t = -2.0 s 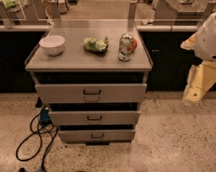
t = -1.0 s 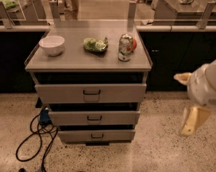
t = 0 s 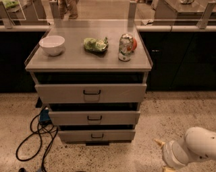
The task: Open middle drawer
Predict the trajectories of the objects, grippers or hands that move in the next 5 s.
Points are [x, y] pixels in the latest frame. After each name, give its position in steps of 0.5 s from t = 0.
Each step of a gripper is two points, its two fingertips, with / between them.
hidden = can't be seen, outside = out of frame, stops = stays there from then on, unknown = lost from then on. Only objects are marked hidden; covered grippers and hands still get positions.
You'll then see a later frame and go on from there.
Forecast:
robot gripper: [155, 140]/[162, 171] [147, 145]/[154, 171] [139, 140]/[145, 171] [128, 132]/[133, 168] [119, 121]/[122, 158] [114, 113]/[114, 148] [117, 109]/[115, 140] [123, 104]/[118, 132] [123, 104]/[118, 131] [122, 105]/[117, 131] [122, 106]/[117, 129]

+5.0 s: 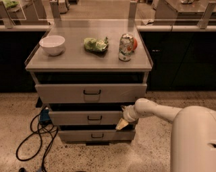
grey drawer with black handle: [94, 115] [94, 116] [94, 116] [94, 116] [94, 118] [95, 122] [95, 121] [94, 122] [94, 124] stops
robot gripper: [122, 106]/[117, 129] [120, 109]/[117, 122] [119, 111]/[117, 120] [119, 112]/[117, 120] [119, 114]/[118, 123] [125, 118]/[124, 126] [125, 120]/[125, 126] [126, 121]/[126, 127] [127, 124]/[127, 130] stops

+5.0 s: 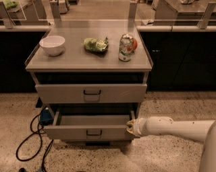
robot gripper: [127, 124]/[127, 130] [131, 117]/[127, 141] [132, 113]/[127, 145] [132, 114]/[127, 146] [133, 116]/[128, 146] [132, 117]/[128, 143] [131, 118]/[127, 136] [131, 119]/[128, 133] [131, 124]/[130, 133] [132, 126]/[130, 135] [132, 129]/[131, 137]

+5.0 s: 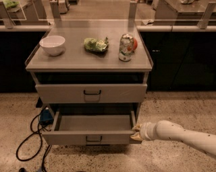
grey drawer with black handle: [94, 127] [94, 128] [93, 129] [93, 131] [93, 132] [93, 132] [93, 133] stops
robot gripper: [132, 129]/[131, 137] [133, 131]/[131, 139] [133, 133]/[131, 141] [133, 136]/[131, 144] [134, 138]/[132, 146] [134, 139]/[132, 147] [134, 140]/[133, 148] [134, 141]/[132, 150] [135, 143]/[133, 152] [135, 143]/[133, 152] [136, 141]/[132, 153]

